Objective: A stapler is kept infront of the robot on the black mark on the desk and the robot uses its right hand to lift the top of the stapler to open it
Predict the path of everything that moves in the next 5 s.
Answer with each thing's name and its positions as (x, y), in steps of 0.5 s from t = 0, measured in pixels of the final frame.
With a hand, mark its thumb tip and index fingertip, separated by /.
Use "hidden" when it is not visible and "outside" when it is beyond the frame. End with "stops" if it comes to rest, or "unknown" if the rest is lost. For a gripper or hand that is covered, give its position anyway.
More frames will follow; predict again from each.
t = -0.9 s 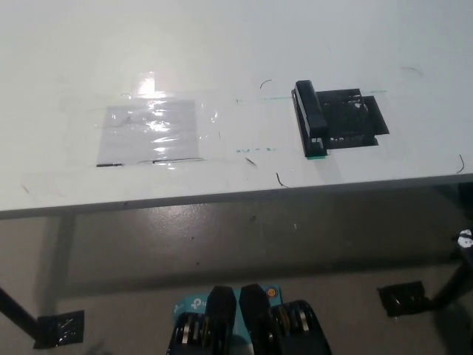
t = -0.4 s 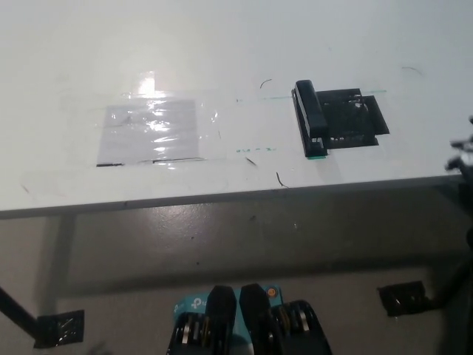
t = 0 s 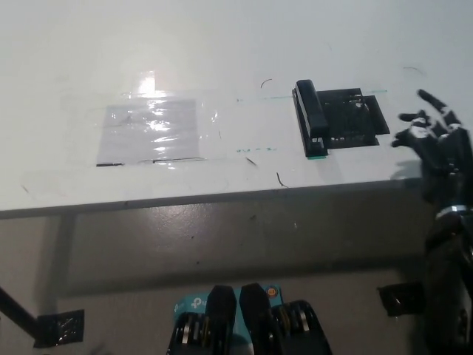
black stapler: (311, 118) (311, 118) (311, 118) (308, 118) (299, 120) (296, 115) (305, 108) (304, 105) (307, 92) stops
right robot hand: (419, 92)/(400, 116) (367, 143)/(363, 142) (338, 151)/(335, 144) (325, 148)/(321, 140) (316, 144)/(310, 136) (313, 102)/(308, 94) (309, 57)/(307, 46) (305, 54)/(307, 45) (303, 27)/(306, 18) (301, 28)/(305, 18) (303, 29)/(310, 17)

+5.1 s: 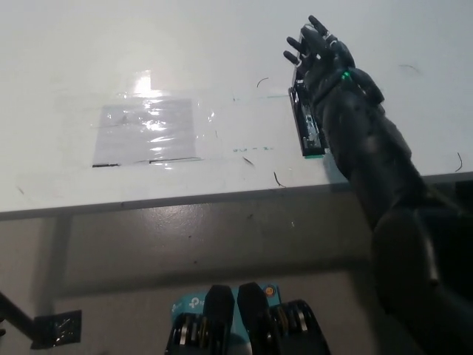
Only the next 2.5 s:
black stapler: (308, 91) (310, 116) stops
right robot hand: (304, 29)/(311, 17) (322, 90)/(327, 72) (315, 128)/(313, 115) (319, 141)/(316, 132) (429, 142)/(428, 159) (452, 243)/(458, 226)

